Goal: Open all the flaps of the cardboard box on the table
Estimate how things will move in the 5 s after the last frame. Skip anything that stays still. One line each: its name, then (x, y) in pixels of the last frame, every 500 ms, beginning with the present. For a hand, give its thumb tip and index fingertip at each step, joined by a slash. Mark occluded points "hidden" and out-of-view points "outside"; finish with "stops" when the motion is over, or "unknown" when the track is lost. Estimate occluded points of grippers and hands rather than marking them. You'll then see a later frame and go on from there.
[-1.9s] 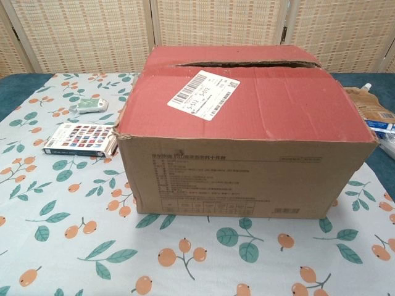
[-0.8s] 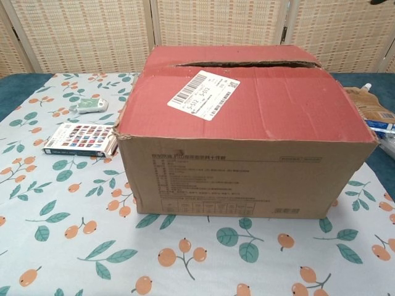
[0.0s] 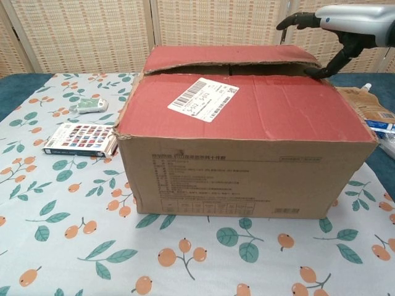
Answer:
cardboard box: (241, 133) (241, 125) (241, 121) (241, 121) (241, 130) (241, 133) (241, 133) (240, 134) (239, 134) (239, 133) (242, 118)
right robot hand: (305, 72)/(278, 28) (296, 32)/(275, 5) outside outside (319, 17)/(299, 0) (318, 33)/(290, 1) (334, 33)/(288, 18) (330, 47)/(285, 34) (331, 47)/(288, 32) (346, 42)/(289, 29) outside

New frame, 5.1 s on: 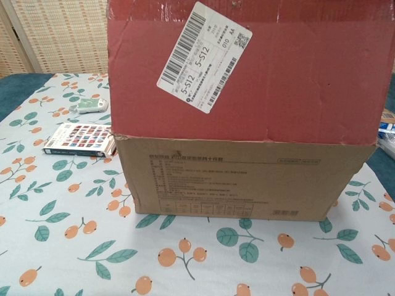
cardboard box: (243, 114) (238, 112) (239, 163) (239, 163) (239, 163) (239, 163) (239, 163) (239, 163) (240, 163) (243, 160) (248, 159)
right robot hand: outside outside (357, 27)/(339, 3) (322, 58)/(289, 41) (235, 68)/(239, 62) (214, 60)/(231, 55) (208, 75)/(225, 70) (206, 80)/(221, 76) (218, 74)/(237, 69) (231, 46)/(253, 41) outside

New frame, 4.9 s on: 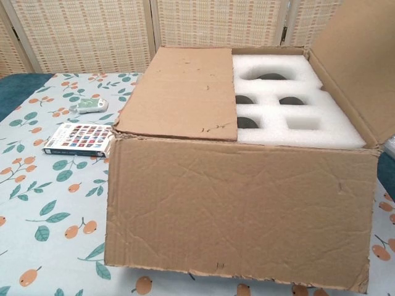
cardboard box: (249, 158) (245, 165) (244, 166) (244, 166) (244, 166) (244, 166) (244, 166) (244, 166) (244, 166) (243, 165) (243, 163)
left robot hand: outside outside (0, 86)/(22, 54) (58, 83)/(98, 39) (110, 25)/(143, 58) (172, 27)/(191, 65) (216, 33)/(228, 69) (235, 49)/(243, 82) (233, 57)/(235, 88) (228, 44)/(232, 73) (212, 13)/(220, 39)

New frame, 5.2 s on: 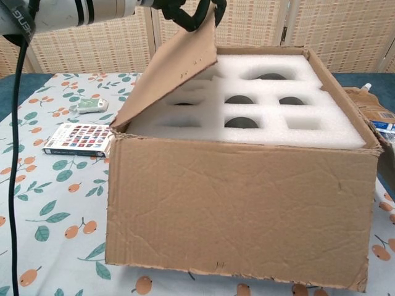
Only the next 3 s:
cardboard box: (243, 162) (225, 152) (217, 148) (207, 142) (205, 144) (215, 154) (214, 154)
left robot hand: (206, 0)/(215, 26) (162, 0)/(175, 16) (124, 0)/(135, 7) (77, 0)/(93, 3) outside (23, 0)/(38, 0) outside

